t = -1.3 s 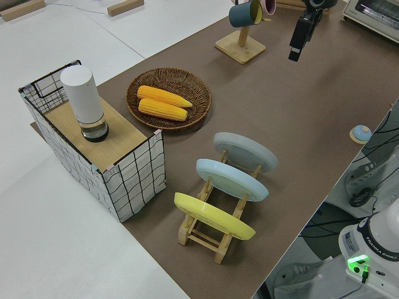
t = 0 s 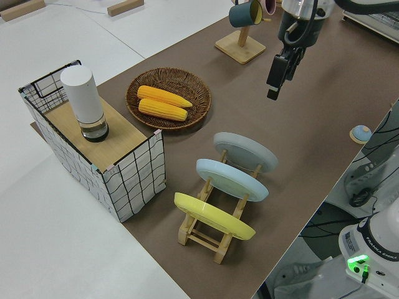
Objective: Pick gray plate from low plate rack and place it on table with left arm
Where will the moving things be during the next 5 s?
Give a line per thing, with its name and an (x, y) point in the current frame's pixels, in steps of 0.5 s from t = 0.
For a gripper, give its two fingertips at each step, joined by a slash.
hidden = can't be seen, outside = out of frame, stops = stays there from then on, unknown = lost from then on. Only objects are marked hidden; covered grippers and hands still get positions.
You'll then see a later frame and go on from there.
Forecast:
gray plate: (246, 153) (246, 153) (246, 153) (246, 152) (247, 151) (248, 149) (251, 141) (263, 118) (276, 98) (289, 79) (291, 82)
robot gripper: (272, 98)/(288, 79) (255, 118)/(272, 99) (238, 138)/(256, 119) (228, 150)/(242, 136) (233, 146)/(236, 142) (233, 143)/(236, 139) (237, 134)/(240, 130) (248, 109)/(251, 105) (261, 93)/(264, 90) (274, 77)/(276, 74) (274, 82)/(277, 78)

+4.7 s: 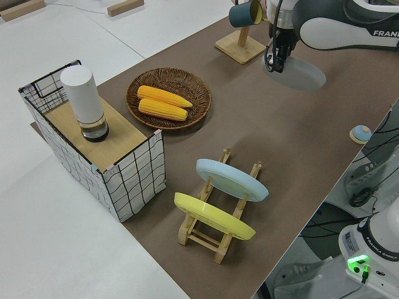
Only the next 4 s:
gray plate: (294, 72) (289, 87) (285, 102) (284, 110) (285, 115) stops
robot gripper: (278, 72)/(281, 69) (273, 87)/(275, 83) (267, 102)/(270, 98) (263, 112)/(269, 106) (260, 119)/(271, 108) (256, 117)/(272, 103) (254, 104)/(273, 88) (258, 89)/(279, 73) (263, 73)/(284, 58)

